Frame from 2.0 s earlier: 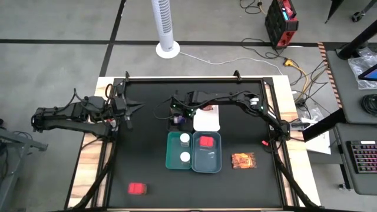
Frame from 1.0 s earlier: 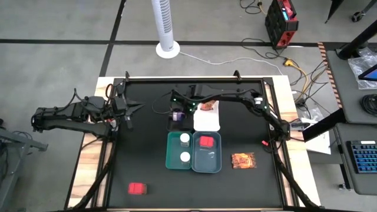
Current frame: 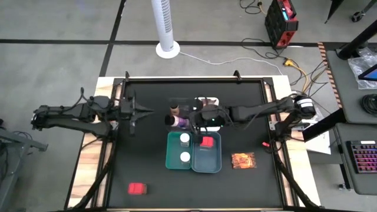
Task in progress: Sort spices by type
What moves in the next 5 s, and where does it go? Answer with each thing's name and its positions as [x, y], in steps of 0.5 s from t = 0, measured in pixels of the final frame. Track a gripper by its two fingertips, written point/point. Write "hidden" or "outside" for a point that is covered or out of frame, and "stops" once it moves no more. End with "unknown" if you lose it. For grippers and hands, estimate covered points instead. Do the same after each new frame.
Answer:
left gripper: [154, 112]/[154, 111] [164, 120]/[161, 105] [171, 122]/[170, 105] [175, 122]/[175, 108] [176, 120]/[176, 109] [176, 119]/[177, 109] [174, 120]/[177, 111] [174, 121]/[177, 112] [173, 122]/[177, 113] stops
right gripper: [182, 118]/[181, 127] [183, 113]/[181, 122] [183, 113]/[181, 122] [183, 114]/[181, 123] [183, 113]/[181, 124] [188, 110]/[186, 125] [201, 110]/[196, 124] stops

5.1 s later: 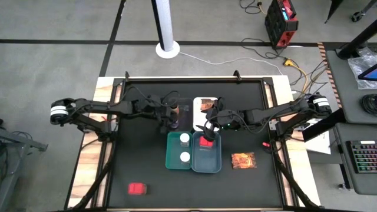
left gripper: [172, 124]/[176, 116] [172, 124]/[176, 117] [171, 125]/[175, 117] [171, 125]/[175, 117] [171, 125]/[176, 115] [171, 124]/[176, 113] [171, 121]/[175, 109] [165, 127]/[168, 116] [162, 135]/[165, 124] stops
right gripper: [200, 111]/[196, 125] [200, 111]/[196, 125] [200, 111]/[196, 125] [200, 111]/[196, 125] [200, 111]/[196, 125] [200, 111]/[196, 125] [207, 112]/[203, 126] [225, 132]/[225, 146] [235, 150]/[236, 165] [239, 154]/[239, 169] [240, 157]/[240, 166]

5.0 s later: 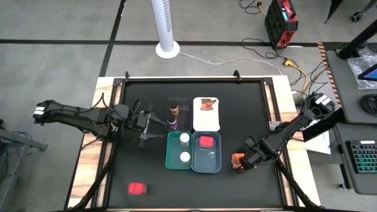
orange spice packet: [243, 160] [242, 157] [243, 156] [237, 155] [242, 150] [244, 145] [245, 144] [246, 144] [245, 145] [231, 150] [207, 157]
left gripper: [165, 136]/[167, 125] [166, 136]/[167, 125] [167, 137]/[169, 125] [177, 138]/[177, 127] [179, 141]/[180, 130] [180, 143]/[182, 132] [180, 144]/[183, 133] [180, 145]/[183, 134] [180, 145]/[183, 134] [178, 149]/[181, 137] [178, 157]/[181, 143]
right gripper: [240, 157]/[240, 166] [240, 157]/[241, 161] [242, 157]/[243, 160] [239, 157]/[240, 159] [241, 151]/[243, 153] [243, 148]/[245, 149] [243, 146]/[245, 148] [244, 146]/[246, 147] [244, 147]/[246, 148] [233, 151]/[234, 154] [212, 158]/[211, 161]

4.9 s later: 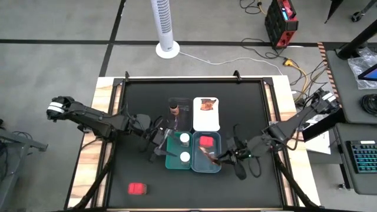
orange spice packet: [209, 156] [202, 154] [199, 153] [195, 143] [190, 130] [188, 130] [188, 136] [188, 138] [188, 137] [188, 137] [194, 132]
left gripper: [177, 156]/[181, 143] [182, 159]/[188, 143] [189, 155]/[193, 147] [188, 145]/[190, 140] [185, 133]/[185, 130] [182, 132]/[182, 130] [182, 138]/[182, 136] [182, 139]/[182, 137] stops
right gripper: [214, 158]/[214, 161] [207, 157]/[206, 159] [205, 155]/[204, 157] [204, 144]/[203, 150] [203, 130]/[201, 140] [198, 123]/[196, 136] [198, 122]/[194, 134] [199, 124]/[195, 134] [198, 125]/[195, 135] [195, 131]/[194, 136] [198, 128]/[198, 131]

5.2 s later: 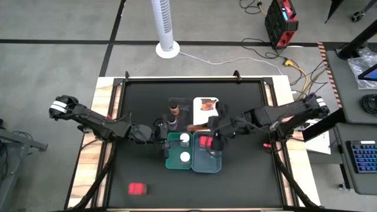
orange spice packet: [199, 128] [203, 119] [205, 115] [204, 114] [205, 115] [204, 115] [204, 115] stops
left gripper: [183, 141]/[181, 136] [179, 138]/[177, 128] [168, 136]/[166, 125] [153, 134]/[149, 125] stops
right gripper: [201, 125]/[201, 128] [203, 118]/[205, 121] [204, 114]/[207, 117] [204, 113]/[206, 116] [204, 114]/[207, 117] stops

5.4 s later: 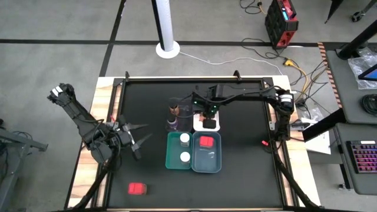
left gripper: [152, 133]/[148, 124] [152, 133]/[148, 124] [152, 133]/[148, 124] [152, 133]/[148, 124] [152, 133]/[148, 124] [157, 144]/[153, 136] [156, 172]/[157, 158] [146, 192]/[149, 179] [143, 196]/[146, 182] stops
right gripper: [204, 117]/[207, 120] [204, 117]/[207, 120] [204, 117]/[207, 120] [204, 115]/[207, 121] [205, 111]/[207, 120] [209, 109]/[210, 120] [218, 126]/[216, 140] [217, 142]/[216, 156] [216, 145]/[215, 159] [215, 146]/[213, 160] [214, 146]/[212, 161]

